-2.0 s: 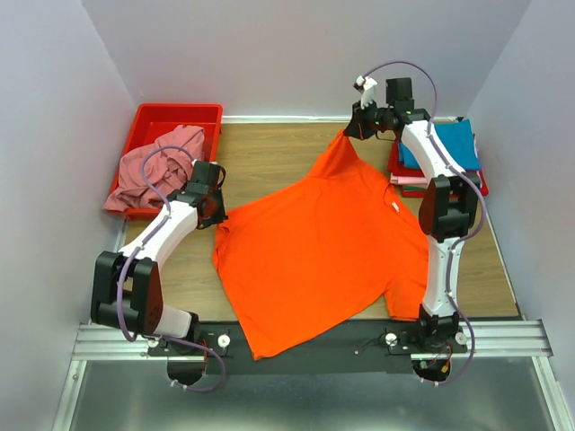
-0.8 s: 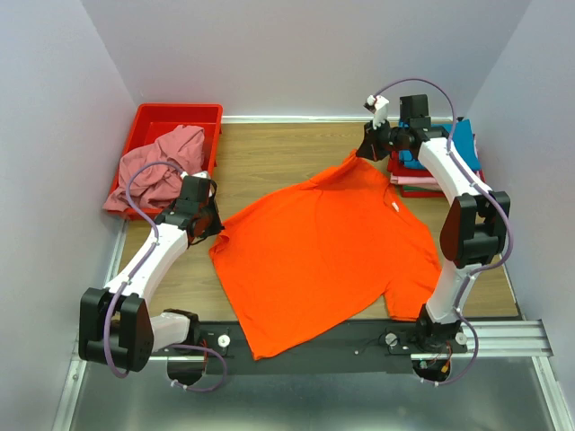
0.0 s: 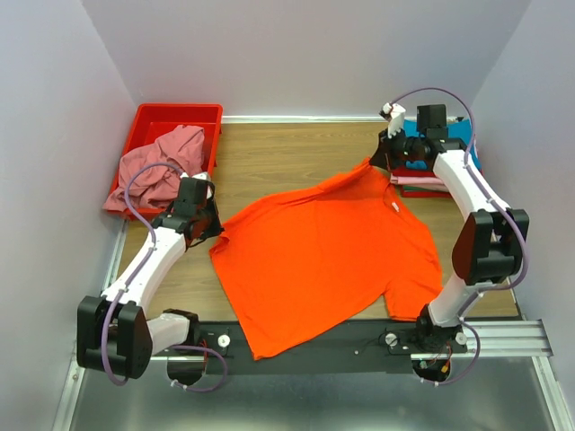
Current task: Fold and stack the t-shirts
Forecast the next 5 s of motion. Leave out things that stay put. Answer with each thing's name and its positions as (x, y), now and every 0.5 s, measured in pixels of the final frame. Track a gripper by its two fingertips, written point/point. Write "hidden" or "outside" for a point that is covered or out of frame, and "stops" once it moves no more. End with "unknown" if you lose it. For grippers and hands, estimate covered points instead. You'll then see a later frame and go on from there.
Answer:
robot's left gripper: (219, 229)/(219, 229) (222, 232)/(222, 232) (220, 237)/(220, 237) (219, 241)/(219, 241) (218, 245)/(218, 245) (218, 245)/(218, 245) (218, 245)/(218, 245) (215, 249)/(220, 248) (208, 237)/(222, 234) (209, 193)/(224, 191) (205, 186)/(225, 188)
robot's right gripper: (370, 162)/(370, 162) (377, 169)/(377, 169) (383, 178)/(383, 178) (389, 185)/(389, 185) (393, 187)/(393, 187) (394, 192)/(394, 192) (395, 198)/(395, 197) (394, 201)/(394, 201) (396, 203)/(396, 203) (400, 231)/(411, 223) (360, 211)/(365, 205)

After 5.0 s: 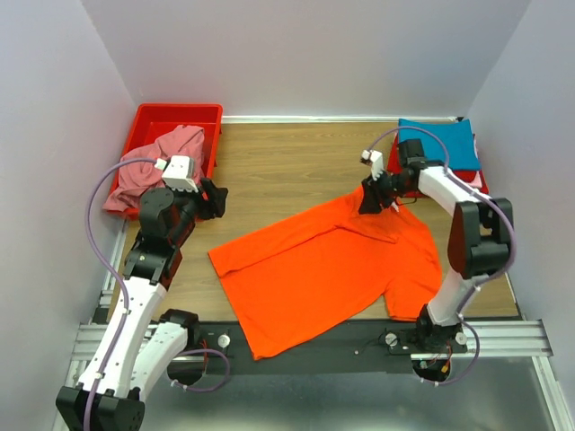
robot's right gripper: (360, 211)/(365, 205) (349, 220)/(354, 214) (354, 219)/(354, 219) (362, 235)/(362, 235) (356, 232)/(359, 227) (370, 191)/(374, 189) (372, 232)/(373, 230) (377, 244)/(378, 243) (375, 240)/(377, 237) (372, 227)/(374, 225) (373, 252)/(374, 251)

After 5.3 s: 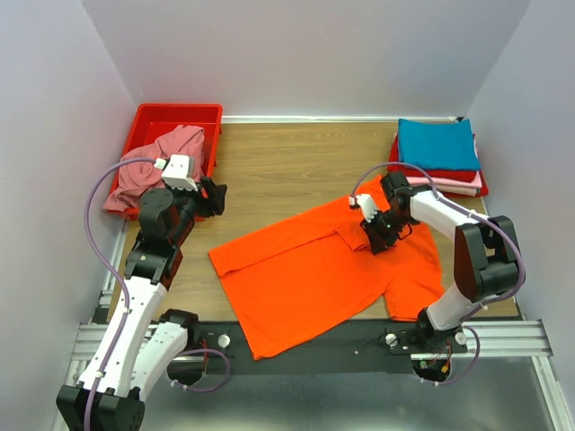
orange t-shirt: (328, 263) (328, 263) (328, 263) (328, 263) (328, 263) (328, 263) (328, 263) (330, 256) (333, 244) (334, 239) (334, 239)
robot's left gripper: (203, 182)/(225, 185) (203, 183)/(225, 185) (203, 183)/(225, 185) (203, 183)/(225, 185) (203, 183)/(225, 185) (204, 183)/(225, 185) (204, 183)/(225, 185) (207, 185)/(227, 187) (211, 192)/(230, 192) (209, 198)/(228, 196) (209, 203)/(228, 197)
robot's right gripper: (373, 252)/(374, 251) (364, 234)/(365, 232) (360, 257)/(361, 256) (355, 196)/(357, 193) (370, 183)/(376, 179) (376, 173)/(382, 169) (377, 180)/(381, 178) (377, 169)/(377, 169) (371, 155)/(371, 155) (365, 144)/(376, 138) (293, 214)/(299, 190)

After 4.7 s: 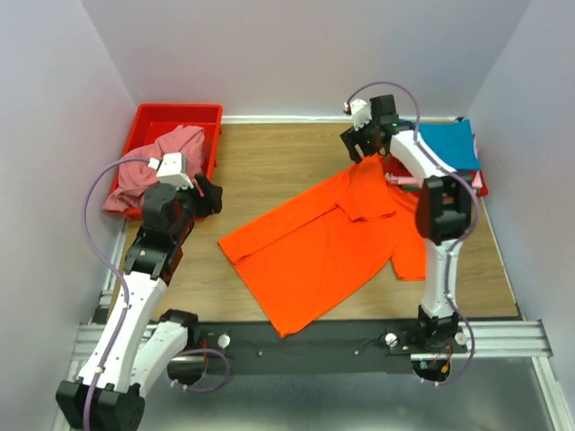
robot's left gripper: (199, 189)/(220, 187) (221, 237)/(238, 228) (219, 264)/(233, 253) (224, 256)/(225, 256) (219, 250)/(229, 243) (226, 257)/(231, 254) (225, 248)/(225, 248) (213, 240)/(213, 240) (223, 229)/(241, 224) (288, 267)/(300, 277) (266, 325)/(274, 330)
robot's right gripper: (348, 159)/(367, 145) (304, 213)/(313, 191) (343, 210)/(360, 195) (346, 208)/(362, 195) (345, 208)/(361, 195) (346, 209)/(361, 196) (345, 209)/(360, 195) (346, 210)/(361, 196) (348, 210)/(362, 194) (358, 215)/(373, 196) (367, 211)/(382, 195)

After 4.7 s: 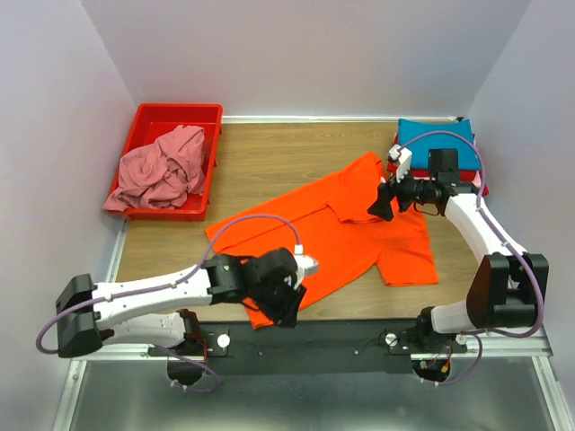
robot's left gripper: (288, 317)/(294, 323) (261, 323)/(267, 328) (259, 318)/(265, 323) (255, 320)/(261, 324) (260, 323)/(260, 323) (276, 318)/(276, 318) (287, 313)/(287, 313) (287, 309)/(287, 309) (287, 310)/(287, 310) (287, 310)/(287, 310) (283, 299)/(283, 299)
robot's right gripper: (368, 210)/(383, 193) (366, 213)/(381, 197) (366, 213)/(380, 197) (366, 215)/(380, 200) (399, 228)/(415, 210) (426, 267)/(445, 258) (423, 276)/(439, 272) (427, 286)/(438, 284) (435, 284)/(435, 284) (434, 257)/(434, 257) (428, 238)/(428, 238)

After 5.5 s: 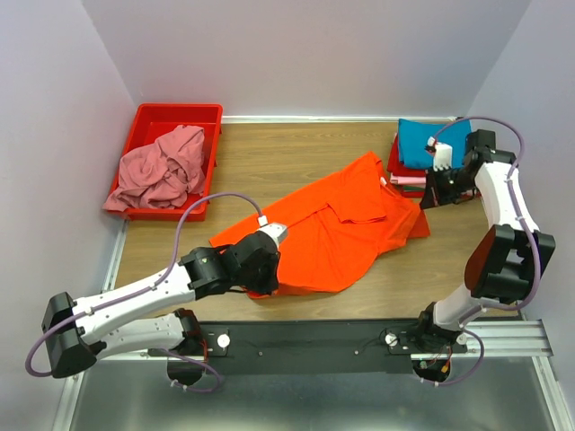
robot's left gripper: (278, 286)/(278, 286) (273, 297)/(273, 297) (268, 301)/(268, 301) (273, 299)/(273, 299) (264, 286)/(264, 286) (258, 290)/(258, 290) (252, 281)/(252, 281) (248, 281)/(248, 281) (245, 276)/(245, 276) (244, 275)/(244, 275) (239, 274)/(247, 270)
robot's right gripper: (420, 207)/(420, 207) (407, 189)/(407, 189) (404, 180)/(404, 180) (399, 177)/(399, 177) (397, 173)/(397, 173) (393, 169)/(393, 169) (391, 164)/(391, 164) (391, 162)/(391, 162) (391, 162)/(391, 162) (388, 162)/(388, 162) (386, 163)/(386, 163)

